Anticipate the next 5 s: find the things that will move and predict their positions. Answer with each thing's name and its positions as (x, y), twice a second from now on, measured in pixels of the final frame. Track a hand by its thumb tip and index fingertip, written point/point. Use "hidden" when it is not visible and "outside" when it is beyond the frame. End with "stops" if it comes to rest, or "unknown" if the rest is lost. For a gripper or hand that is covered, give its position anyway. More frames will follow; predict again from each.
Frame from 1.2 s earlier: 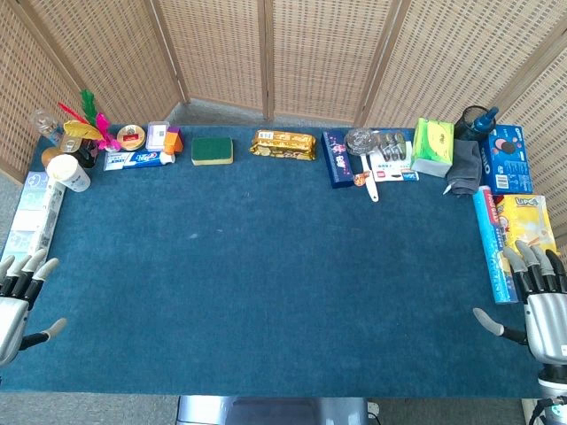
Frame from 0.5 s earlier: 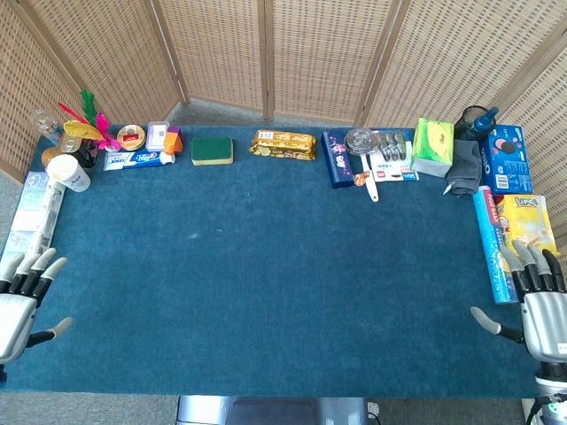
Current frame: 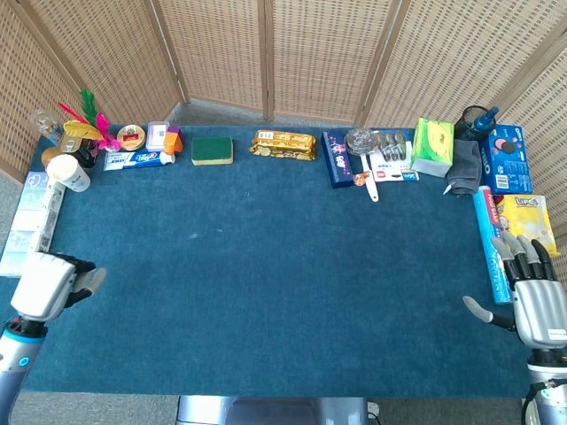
left hand: (104, 270)/(78, 283) (168, 258)/(144, 273) (229, 259)/(204, 270) (269, 262)/(245, 270) (290, 267)/(267, 274) (299, 267)/(275, 274) (304, 272)/(278, 279) (308, 280)/(279, 284) (315, 284)/(281, 287) (318, 289)/(282, 293) (317, 289)/(280, 295)
right hand: (464, 298)/(493, 239) (442, 278)/(457, 218) (432, 251)/(435, 191) (425, 243)/(413, 182) (407, 251)/(378, 188) (392, 259)/(356, 190) (378, 271)/(337, 200) (379, 275)/(336, 202) (375, 284)/(329, 207) (366, 287)/(320, 204) (374, 292)/(330, 202)

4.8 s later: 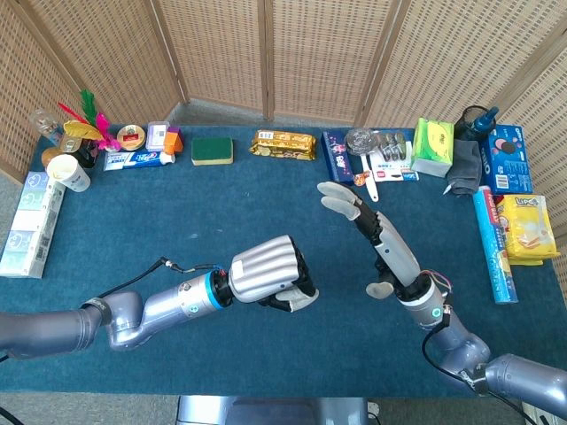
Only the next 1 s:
right hand: (368, 289)/(322, 200) (383, 298)/(342, 205) (380, 306)/(339, 214)

